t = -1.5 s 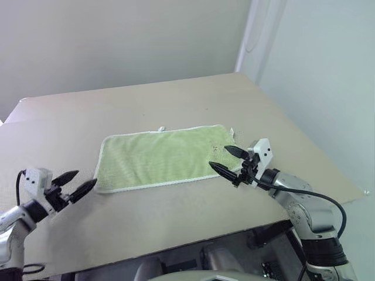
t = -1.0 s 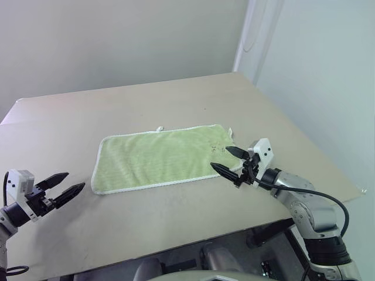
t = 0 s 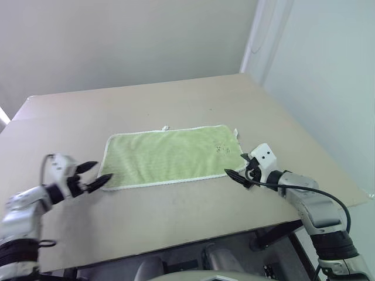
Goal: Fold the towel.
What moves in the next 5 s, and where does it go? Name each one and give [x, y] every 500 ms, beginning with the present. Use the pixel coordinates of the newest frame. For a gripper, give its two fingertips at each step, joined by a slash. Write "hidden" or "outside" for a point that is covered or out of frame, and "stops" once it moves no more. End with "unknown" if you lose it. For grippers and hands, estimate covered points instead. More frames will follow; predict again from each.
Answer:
light green towel: [171, 157] [170, 157] [169, 157] [168, 157] [169, 157] [168, 157] [168, 157] [168, 157] [169, 155] [168, 148] [165, 147]
left gripper: [98, 162]/[113, 174] [100, 164]/[115, 177] [102, 167]/[116, 180] [101, 173]/[114, 186] [104, 176]/[114, 187] [107, 184]/[108, 186] [108, 185]/[109, 186] [108, 186]/[109, 187] [107, 180]/[108, 182] [106, 172]/[107, 173] [96, 169]/[96, 170]
right gripper: [240, 155]/[224, 170] [242, 156]/[225, 170] [243, 157]/[226, 169] [244, 157]/[227, 169] [246, 157]/[228, 170] [246, 157]/[229, 170] [242, 162]/[230, 171] [237, 168]/[232, 172] [237, 164]/[236, 166] [241, 143]/[240, 145] [241, 138]/[240, 139]

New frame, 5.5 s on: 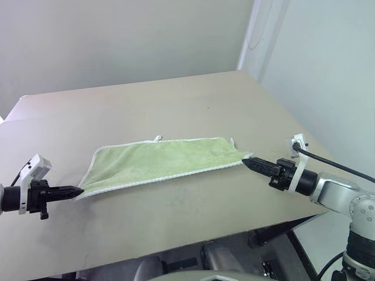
light green towel: [162, 162] [170, 177] [171, 166] [172, 167] [173, 167] [175, 166] [177, 165] [177, 165] [176, 164] [174, 164] [172, 164]
left gripper: [83, 190]/[83, 191] [80, 195]/[80, 197] [86, 174]/[86, 176] [94, 169]/[94, 171] [103, 162]/[103, 164] [112, 158]/[112, 159] [118, 153]/[117, 155] [121, 149]/[119, 152] [119, 147]/[116, 152] [131, 152]/[134, 163] [140, 154]/[146, 169]
right gripper: [243, 159]/[241, 160] [257, 195]/[256, 196] [260, 166]/[258, 167] [254, 162]/[253, 163] [247, 161]/[246, 162] [244, 157]/[243, 157] [242, 155]/[240, 155] [239, 153]/[237, 152] [244, 155]/[241, 150] [250, 171]/[247, 161] [248, 185]/[243, 170]

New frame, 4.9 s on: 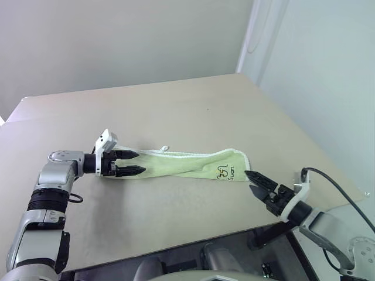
light green towel: [172, 164] [171, 164] [172, 163] [170, 163] [184, 164] [202, 164] [191, 163] [183, 164] [180, 165] stops
left gripper: [139, 155]/[146, 169] [141, 154]/[148, 169] [142, 153]/[149, 167] [136, 146]/[145, 160] [134, 145]/[143, 158] [132, 144]/[142, 157] [131, 144]/[142, 156] [132, 144]/[143, 155] [133, 144]/[144, 156] [127, 151]/[138, 159] [122, 158]/[129, 159]
right gripper: [249, 186]/[244, 172] [243, 180]/[238, 164] [241, 179]/[235, 163] [239, 175]/[234, 164] [254, 168]/[251, 162] [274, 160]/[272, 159] [235, 152]/[233, 150] [202, 160]/[200, 159] [194, 159]/[183, 162] [208, 143]/[191, 149] [205, 152]/[189, 164]

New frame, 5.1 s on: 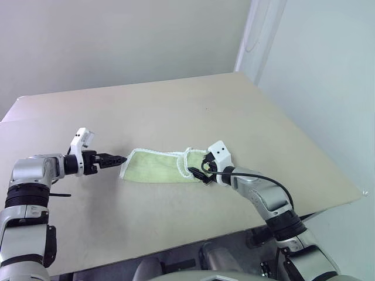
light green towel: [177, 166] [178, 165] [180, 165] [174, 166] [148, 165] [142, 166] stops
left gripper: [121, 160]/[127, 159] [131, 162]/[135, 161] [146, 163]/[149, 162] [136, 164]/[138, 163] [107, 161]/[108, 160] [103, 158]/[104, 157] [104, 159]/[105, 158] stops
right gripper: [204, 156]/[187, 168] [209, 136]/[190, 146] [209, 137]/[191, 146] [210, 138]/[192, 148] [209, 145]/[193, 157] [206, 150]/[192, 166] stops

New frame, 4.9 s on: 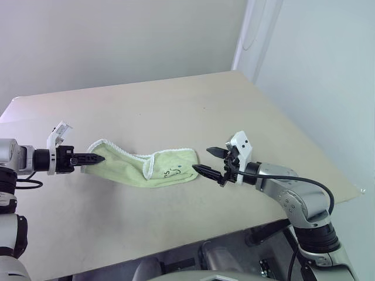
light green towel: [142, 166] [147, 165] [152, 165] [156, 164] [156, 164] [179, 161] [184, 158] [181, 161] [179, 165] stops
left gripper: [104, 159]/[105, 158] [116, 156]/[118, 155] [129, 152]/[130, 151] [139, 149]/[141, 148] [139, 149]/[141, 148] [185, 147]/[186, 146] [201, 144]/[202, 142] [195, 150]/[196, 149] [192, 160]/[193, 159] [195, 157]/[197, 156] [199, 151]/[203, 150]
right gripper: [206, 149]/[192, 166] [208, 150]/[193, 166] [209, 151]/[194, 167] [210, 152]/[195, 167] [210, 152]/[195, 167] [206, 150]/[191, 165] [204, 148]/[188, 163] [208, 152]/[193, 167] [220, 154]/[205, 170] [223, 153]/[208, 168] [224, 150]/[208, 165]

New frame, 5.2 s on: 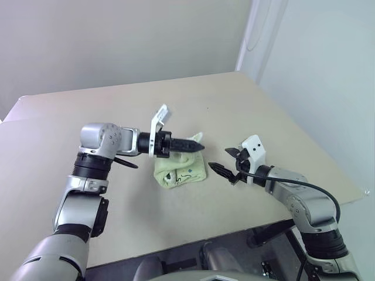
light green towel: [180, 163] [178, 166] [177, 167] [175, 168] [173, 169] [173, 168] stops
left gripper: [200, 149]/[205, 148] [196, 155]/[202, 152] [169, 139]/[175, 143] [159, 167]/[165, 182] [158, 169]/[163, 187] [159, 164]/[163, 181] [160, 158]/[164, 176] [153, 156]/[157, 174] [136, 159]/[140, 177] stops
right gripper: [224, 149]/[208, 163] [225, 151]/[209, 164] [220, 135]/[203, 146] [195, 138]/[179, 152] [195, 154]/[179, 168] [201, 144]/[184, 157] [206, 134]/[189, 147] [201, 135]/[187, 152] [179, 151]/[175, 180] [176, 159]/[176, 186] [178, 153]/[179, 180]

